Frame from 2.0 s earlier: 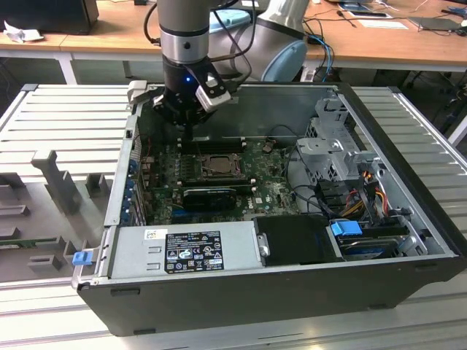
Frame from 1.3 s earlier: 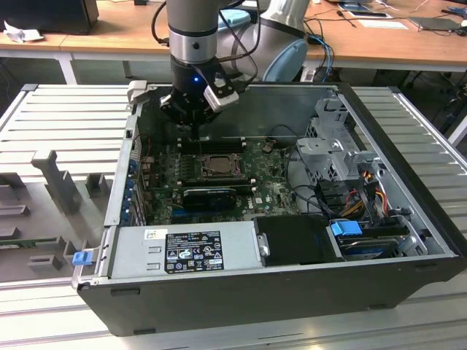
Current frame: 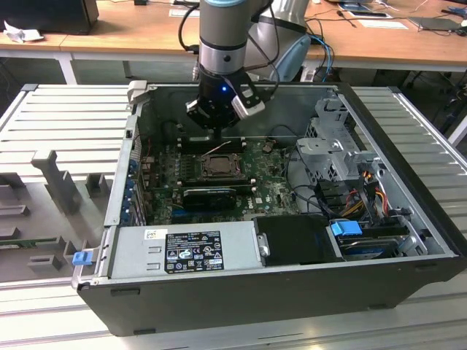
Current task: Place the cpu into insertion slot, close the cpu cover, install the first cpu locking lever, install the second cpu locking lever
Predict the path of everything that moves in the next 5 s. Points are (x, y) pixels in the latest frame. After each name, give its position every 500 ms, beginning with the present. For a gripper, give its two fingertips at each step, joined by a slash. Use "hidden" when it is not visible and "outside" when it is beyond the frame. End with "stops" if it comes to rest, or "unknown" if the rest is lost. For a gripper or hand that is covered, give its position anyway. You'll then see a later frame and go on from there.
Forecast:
gripper: (216, 141)/(216, 141) (218, 143)/(218, 143) (220, 144)/(220, 144) (222, 145)/(222, 145) (223, 146)/(223, 146) (224, 147)/(223, 147) (225, 148)/(225, 148) (226, 150)/(226, 150) stops

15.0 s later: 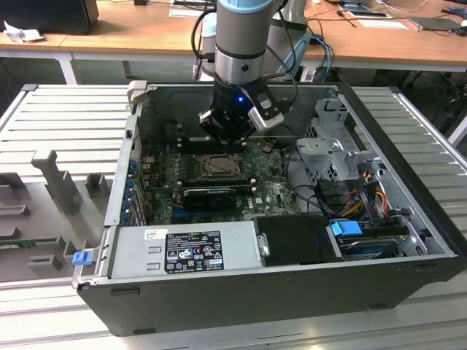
gripper: (230, 152)/(229, 152) (230, 154)/(230, 154) (231, 158)/(230, 158) (231, 163)/(231, 163) (231, 167)/(230, 167) (224, 169)/(224, 170) (212, 171)/(212, 171) (211, 175)/(211, 175) (210, 176)/(210, 177) (206, 176)/(205, 176) (204, 177)/(203, 177)

